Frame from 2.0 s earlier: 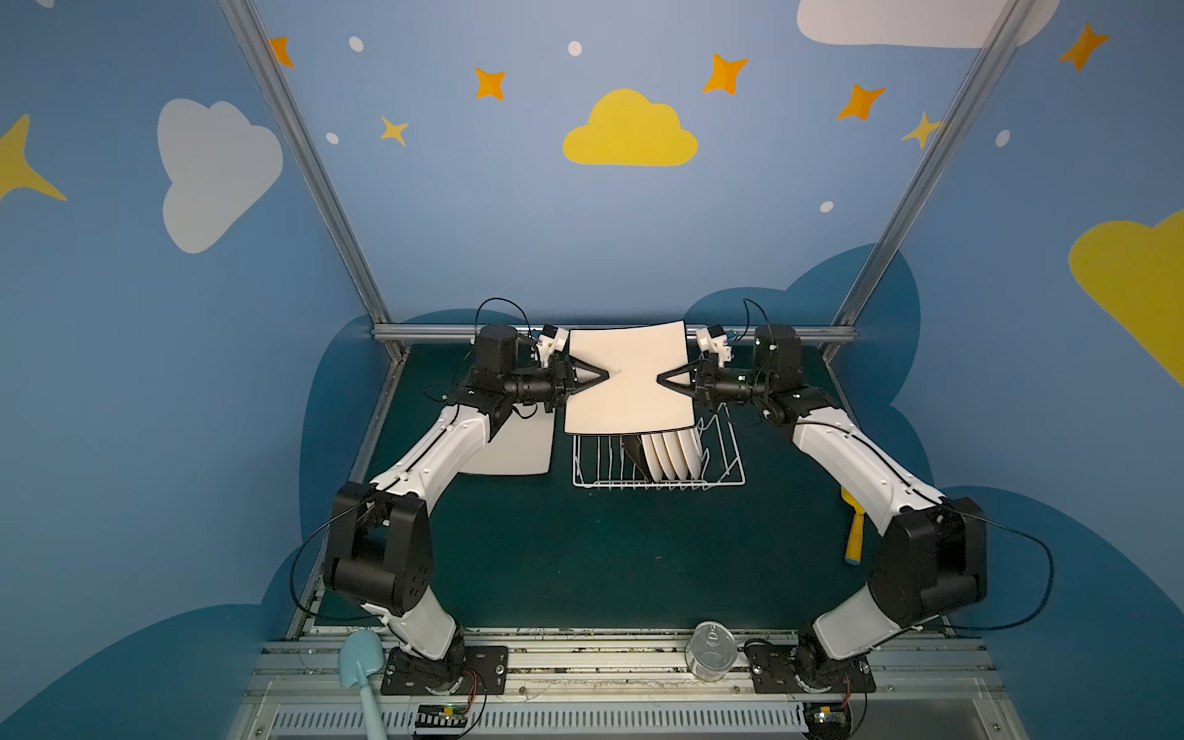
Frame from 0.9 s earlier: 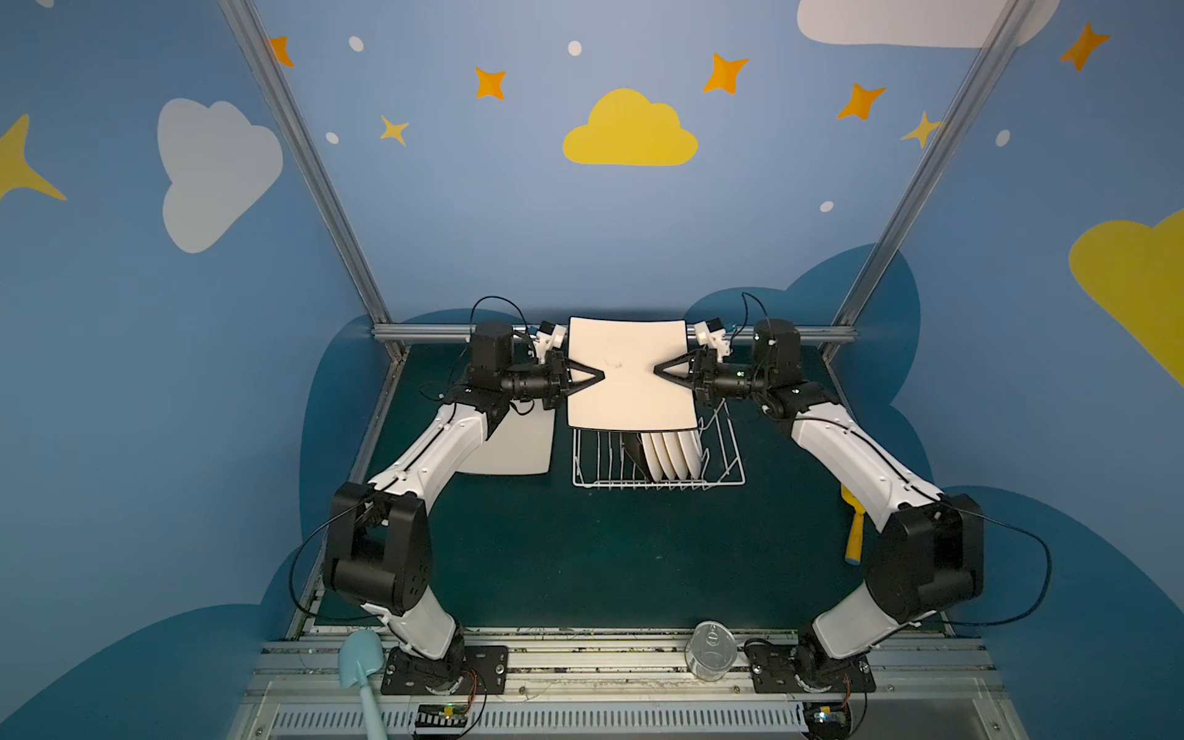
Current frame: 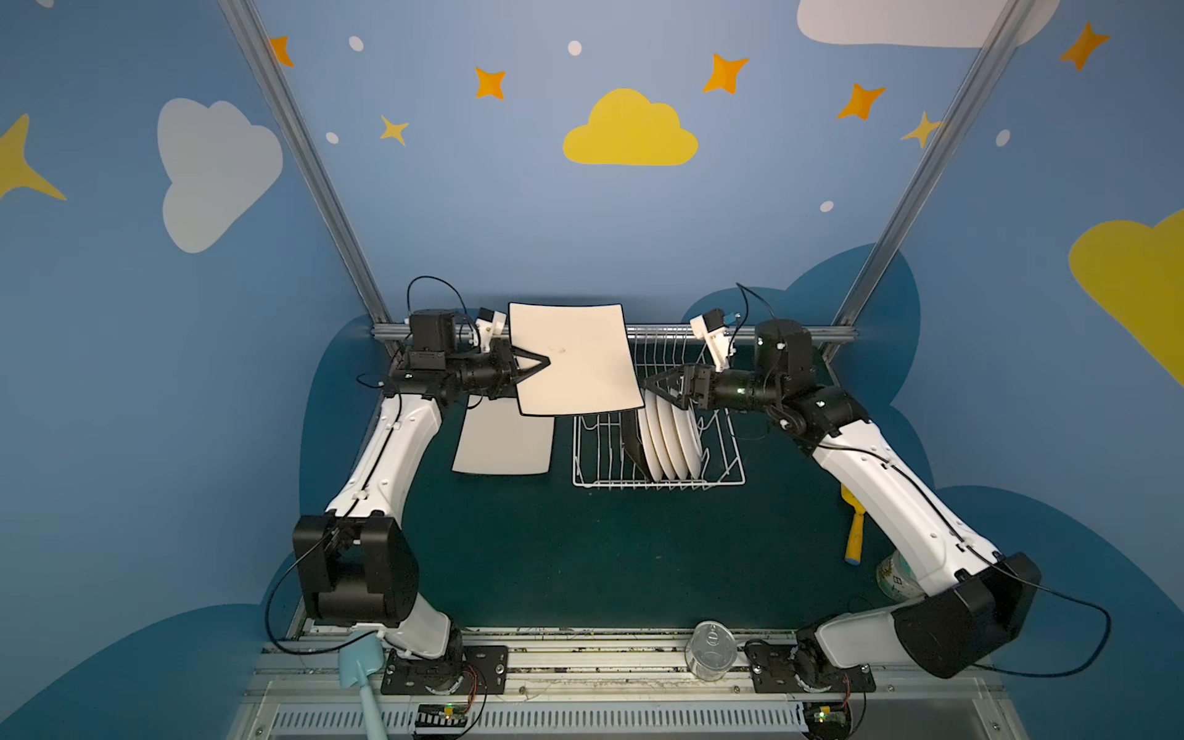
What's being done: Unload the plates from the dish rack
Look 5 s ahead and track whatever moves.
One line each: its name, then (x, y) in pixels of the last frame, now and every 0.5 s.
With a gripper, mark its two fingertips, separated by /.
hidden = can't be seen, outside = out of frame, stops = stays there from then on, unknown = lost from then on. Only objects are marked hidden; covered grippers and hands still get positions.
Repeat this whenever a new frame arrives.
white square plate: (574, 361) (500, 359) (492, 394) (494, 409) (498, 416) (499, 419) (499, 422) (500, 424) stops
left gripper: (549, 361)/(549, 366) (477, 359)/(477, 364) (474, 389)/(472, 395) (478, 403)/(476, 408) (481, 410)/(479, 414) (481, 413)/(479, 418) (481, 416)/(479, 421) (480, 420)/(478, 424) (479, 423)/(477, 428) (479, 427)/(476, 432) (476, 413)/(473, 420)
right gripper: (644, 381)/(648, 396) (616, 420)/(623, 435) (616, 433)/(625, 450) stops

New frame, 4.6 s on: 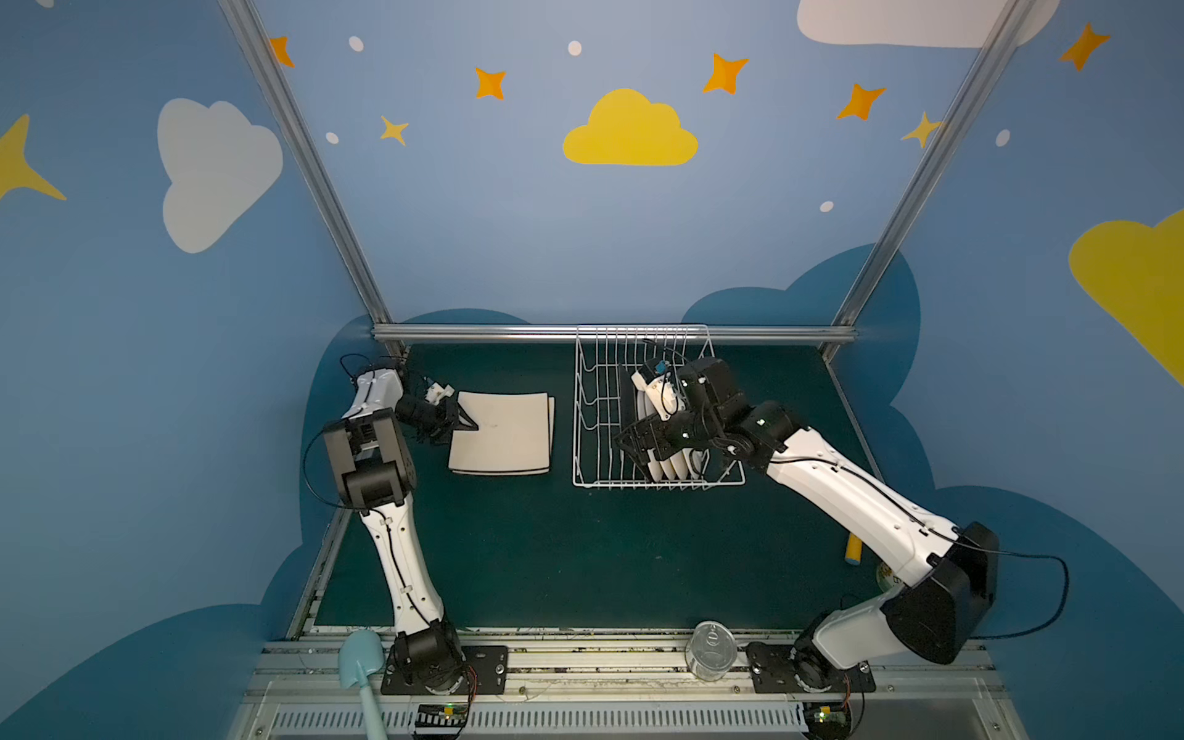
left gripper: (479, 427)/(475, 433) (475, 409)/(473, 417) (472, 390)/(470, 401) (526, 366)/(527, 381) (604, 376)/(600, 392) (635, 388)/(624, 404) stops
right gripper: (618, 437)/(627, 453) (619, 437)/(628, 453) (620, 437)/(629, 453) (631, 428)/(640, 446) (656, 427)/(664, 445) (671, 428)/(679, 447) (677, 426)/(684, 446) stops

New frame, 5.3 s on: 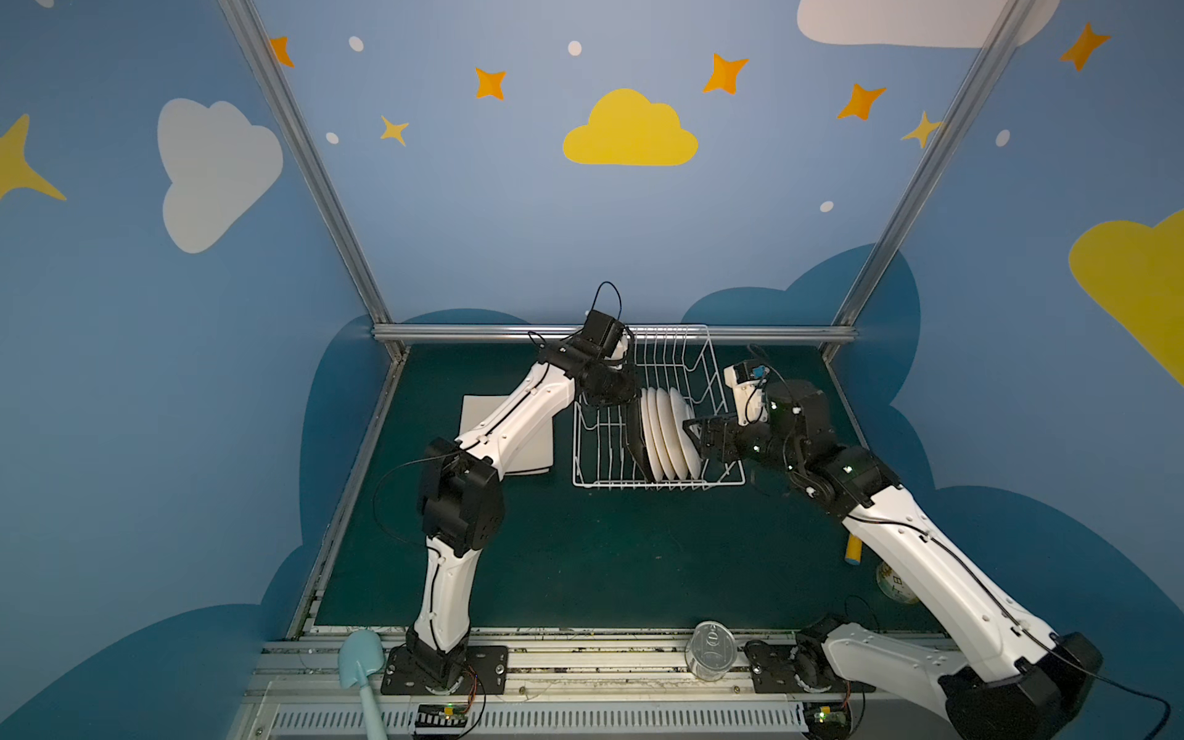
black square plate: (636, 425) (636, 425) (635, 425) (630, 427) (628, 427) (627, 426) (626, 424) (621, 418) (615, 410) (609, 401) (599, 390)
left gripper: (640, 394)/(629, 403) (640, 393)/(629, 403) (636, 395)/(626, 406) (630, 400)/(621, 408) (626, 404)/(618, 410) (627, 404)/(619, 409) (626, 401)/(618, 407) (621, 396)/(614, 401) (614, 391)/(607, 397) (607, 387)/(601, 392) (601, 381)/(596, 387)

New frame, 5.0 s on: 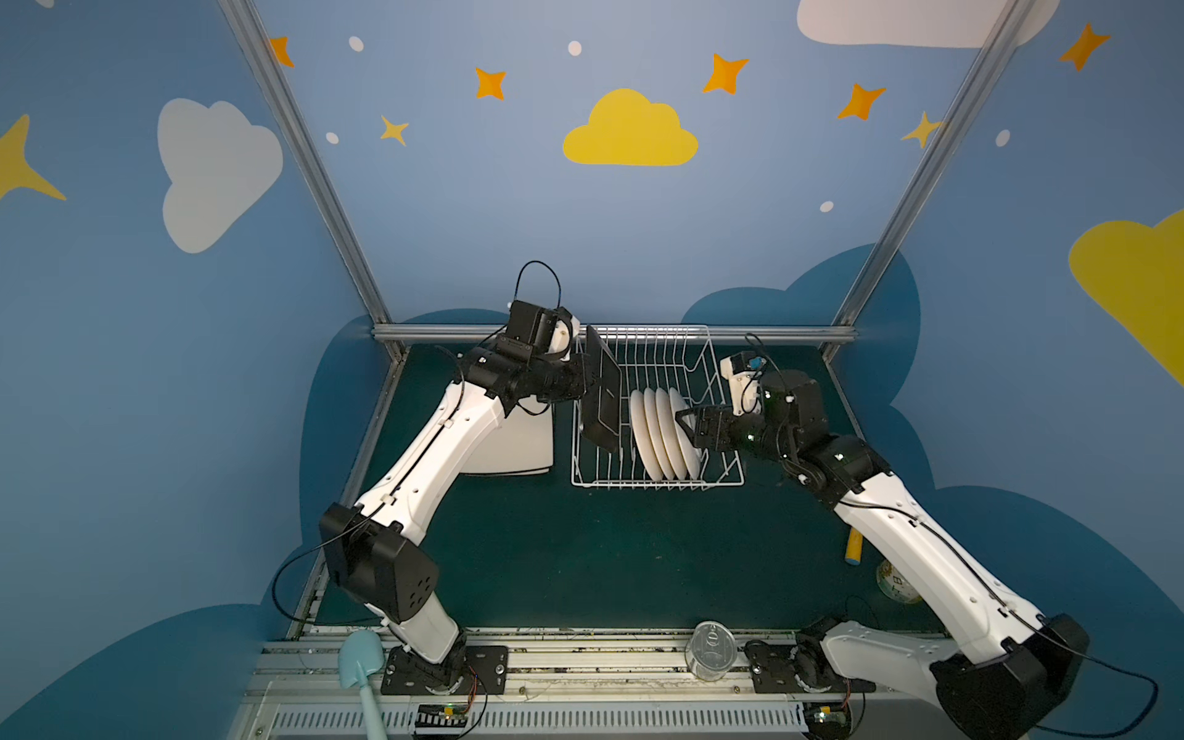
black square plate: (599, 390) (594, 377) (603, 392) (609, 394) (615, 396) (617, 395) (620, 391) (631, 389) (640, 386) stops
left gripper: (601, 381)/(596, 387) (598, 387)/(592, 387) (603, 405)/(598, 401) (606, 413)/(603, 413) (609, 421)/(607, 424) (613, 425)/(613, 432) (607, 410)/(609, 427) (589, 383)/(591, 409) (575, 368)/(575, 388) (582, 365)/(580, 382) (613, 374)/(608, 386)
right gripper: (673, 414)/(681, 433) (681, 392)/(686, 411) (683, 370)/(686, 387) (666, 376)/(671, 392) (649, 383)/(655, 398) (640, 390)/(646, 401) (647, 393)/(650, 399) (657, 391)/(660, 397) (671, 388)/(674, 393) stops

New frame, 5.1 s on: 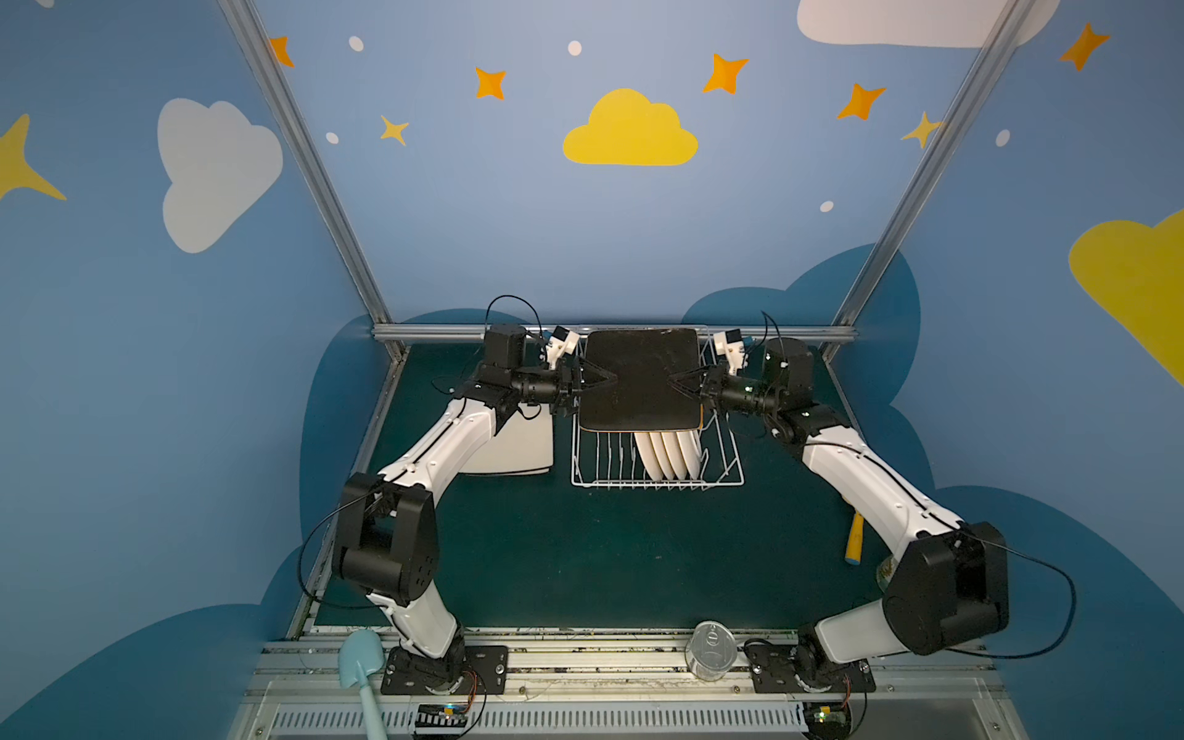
black square plate: (640, 381) (640, 377) (642, 379) (620, 375) (574, 378) (522, 386) (491, 408) (493, 424) stops
left gripper: (618, 376)/(612, 387) (612, 379)/(610, 385) (614, 381)/(612, 387) (592, 378)/(591, 384) (547, 383)/(545, 388) (494, 392)/(492, 398) (465, 414)/(463, 420) (470, 426)/(468, 432) (473, 424)/(471, 429) stops
right gripper: (672, 381)/(673, 387) (670, 376)/(672, 383) (664, 372)/(670, 387) (677, 372)/(681, 388) (668, 390)/(673, 406) (648, 413)/(656, 429) (625, 433)/(634, 450) (611, 447)/(620, 464) (604, 453)/(615, 470) stops

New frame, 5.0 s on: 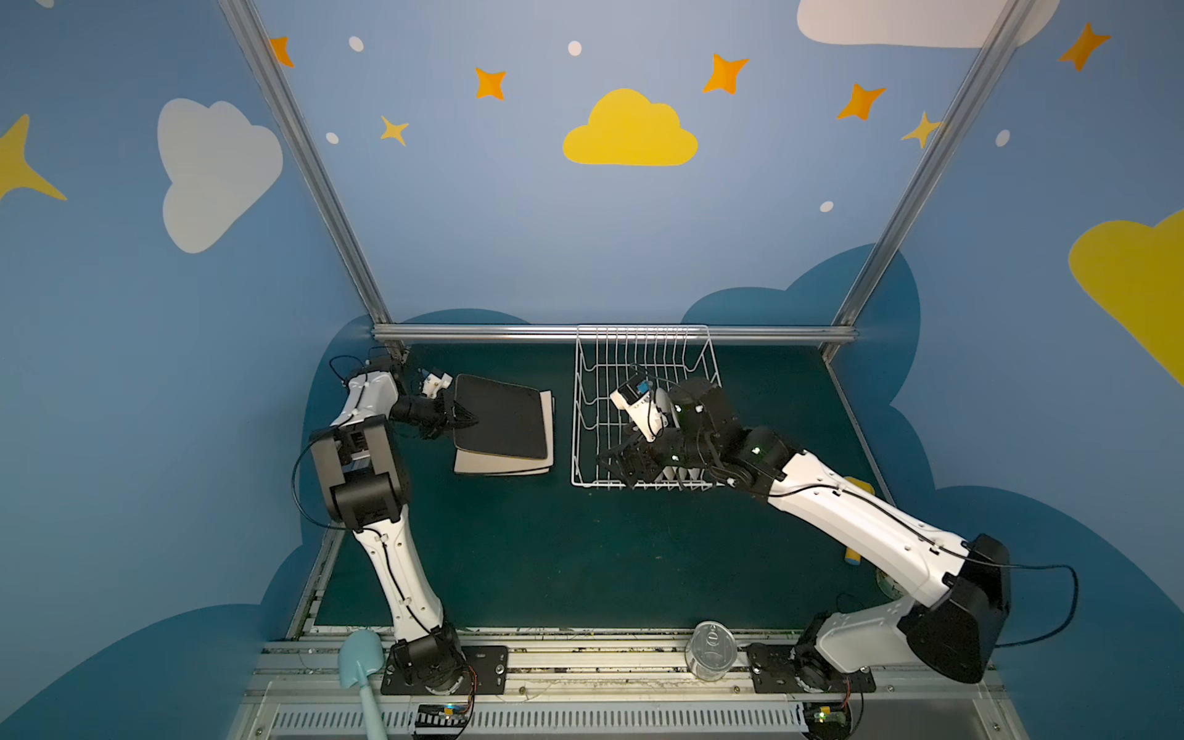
left gripper: (477, 420)/(475, 425) (478, 422)/(475, 428) (479, 423)/(475, 430) (477, 413)/(474, 426) (466, 390)/(466, 403) (504, 380)/(504, 395) (568, 404)/(566, 419) (618, 412)/(612, 425) (639, 417)/(626, 427) (646, 420)/(632, 427) (648, 421)/(637, 427)
right gripper: (598, 457)/(609, 474) (598, 457)/(609, 474) (598, 457)/(609, 474) (599, 455)/(610, 472) (607, 447)/(618, 464) (625, 428)/(635, 446) (654, 427)/(662, 445) (672, 438)/(680, 456) (683, 439)/(690, 459) stops

